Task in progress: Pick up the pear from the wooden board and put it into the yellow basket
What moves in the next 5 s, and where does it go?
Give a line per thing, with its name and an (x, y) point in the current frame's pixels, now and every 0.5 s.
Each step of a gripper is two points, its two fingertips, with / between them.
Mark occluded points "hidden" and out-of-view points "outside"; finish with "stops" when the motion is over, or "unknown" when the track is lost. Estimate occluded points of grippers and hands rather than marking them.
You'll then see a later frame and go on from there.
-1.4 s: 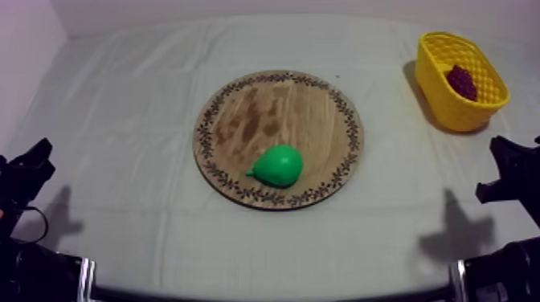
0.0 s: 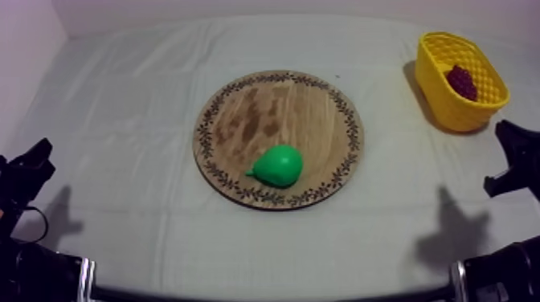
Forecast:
green toy pear: (278, 166) (278, 166) (278, 166) (278, 166) (278, 166) (278, 166) (278, 166) (278, 160) (279, 145) (279, 130) hidden
robot's right gripper: (503, 129)/(503, 128) (498, 58)/(498, 57) outside (301, 56)/(301, 55) (290, 98)/(290, 97) (282, 123)/(290, 83) (289, 155)/(299, 95) (289, 175)/(297, 123) (284, 181)/(292, 136) (279, 159)/(287, 125) (329, 23)/outside

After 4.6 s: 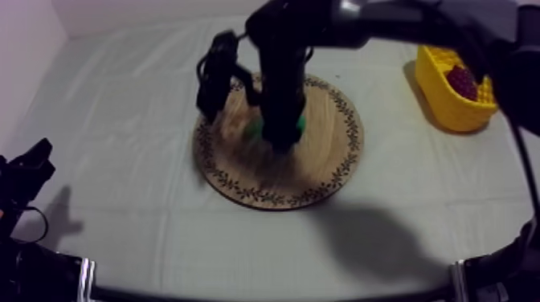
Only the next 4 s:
green toy pear: (279, 127) hidden (476, 7) (482, 60) (461, 92) (456, 98) stops
robot's right gripper: (282, 141)/(291, 107) (354, 1)/outside (458, 8)/(488, 3) (463, 64)/(492, 61) (446, 78)/(483, 74) (472, 40)/(509, 39) (493, 68)/(524, 62) (490, 133)/(499, 129) (492, 146)/(494, 145)

